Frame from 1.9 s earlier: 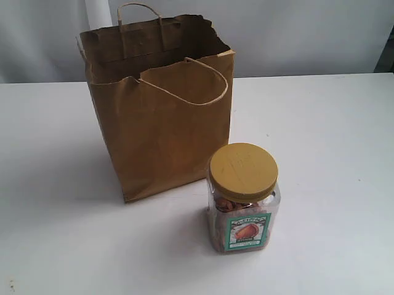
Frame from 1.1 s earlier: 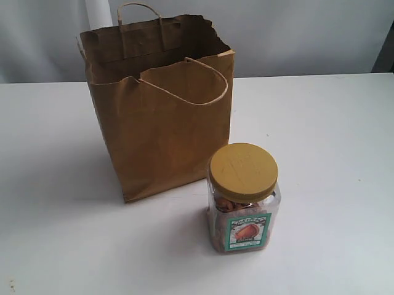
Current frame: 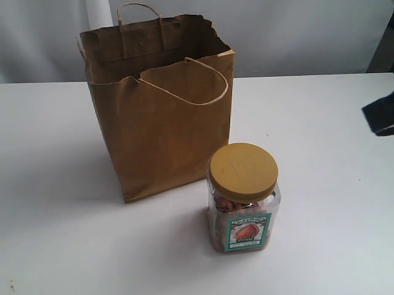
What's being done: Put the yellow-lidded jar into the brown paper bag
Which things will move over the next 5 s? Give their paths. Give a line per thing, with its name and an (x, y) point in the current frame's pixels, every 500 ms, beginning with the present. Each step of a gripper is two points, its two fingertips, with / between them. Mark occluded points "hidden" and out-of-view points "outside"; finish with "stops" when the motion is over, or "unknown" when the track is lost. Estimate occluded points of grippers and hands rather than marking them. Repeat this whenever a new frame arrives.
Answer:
robot's right gripper: (382, 121)/(382, 121) (275, 115)/(275, 115) (246, 131)/(251, 129) (231, 139)/(292, 112) (230, 144)/(294, 120) (220, 168)/(286, 141) (211, 159)/(277, 128) (206, 180)/(266, 151) (211, 176)/(272, 147) (210, 177)/(272, 150) (212, 191)/(272, 165)

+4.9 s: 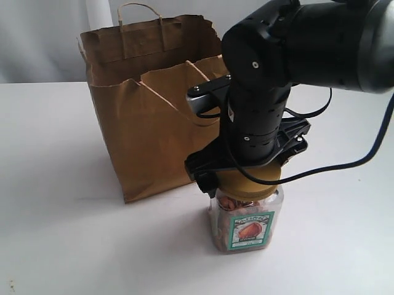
yellow-lidded jar: (246, 198) (252, 190) (266, 170) (292, 133) (280, 68) (200, 2) (158, 20) hidden hidden hidden hidden
brown paper bag: (160, 106) (160, 106) (160, 106) (160, 106) (160, 106) (160, 106) (160, 106) (160, 106) (169, 103) (175, 101) (175, 101)
robot's right gripper: (212, 191)/(272, 165) (216, 193)/(275, 167) (229, 159)/(298, 132) (259, 111)/(342, 85) (293, 56)/(385, 35) outside outside (135, 60)/(191, 32) (151, 114)/(196, 87) (151, 119)/(195, 92) (151, 118)/(194, 91)

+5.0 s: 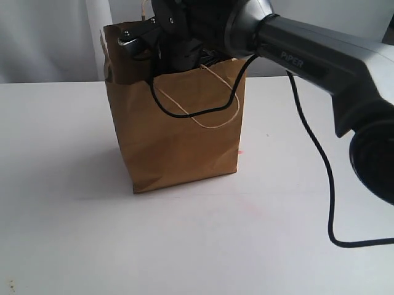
robot's right gripper: (151, 118)/(194, 91) (150, 118)/(194, 91) (148, 116)/(192, 89) (147, 114)/(191, 86) (142, 81)/(194, 54) (147, 8)/outside outside outside outside outside outside

